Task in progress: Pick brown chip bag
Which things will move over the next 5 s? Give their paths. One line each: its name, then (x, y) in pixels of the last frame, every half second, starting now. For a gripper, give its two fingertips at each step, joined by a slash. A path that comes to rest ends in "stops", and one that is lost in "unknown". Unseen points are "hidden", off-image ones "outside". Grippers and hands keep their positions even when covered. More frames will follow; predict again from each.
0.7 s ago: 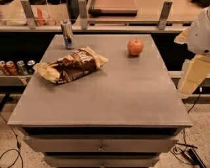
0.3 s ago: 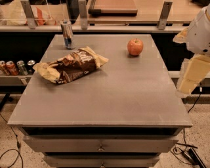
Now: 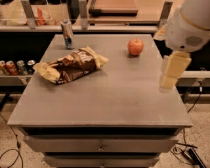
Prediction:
robot gripper with yellow fingers: (164, 91)/(154, 38) (132, 86)/(116, 36) (113, 82)/(96, 36) (100, 80)/(85, 38) (88, 78)/(74, 40) (83, 76)/(71, 42) (76, 74)/(67, 46) (70, 73)/(64, 53) (68, 72)/(64, 61) (67, 71)/(65, 64) (67, 71)/(65, 64)

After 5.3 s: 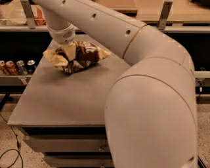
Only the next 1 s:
brown chip bag: (76, 57) (80, 44) (82, 35)
robot gripper with yellow fingers: (72, 61)/(70, 55) (76, 47)/(74, 42) (79, 38)/(77, 33)

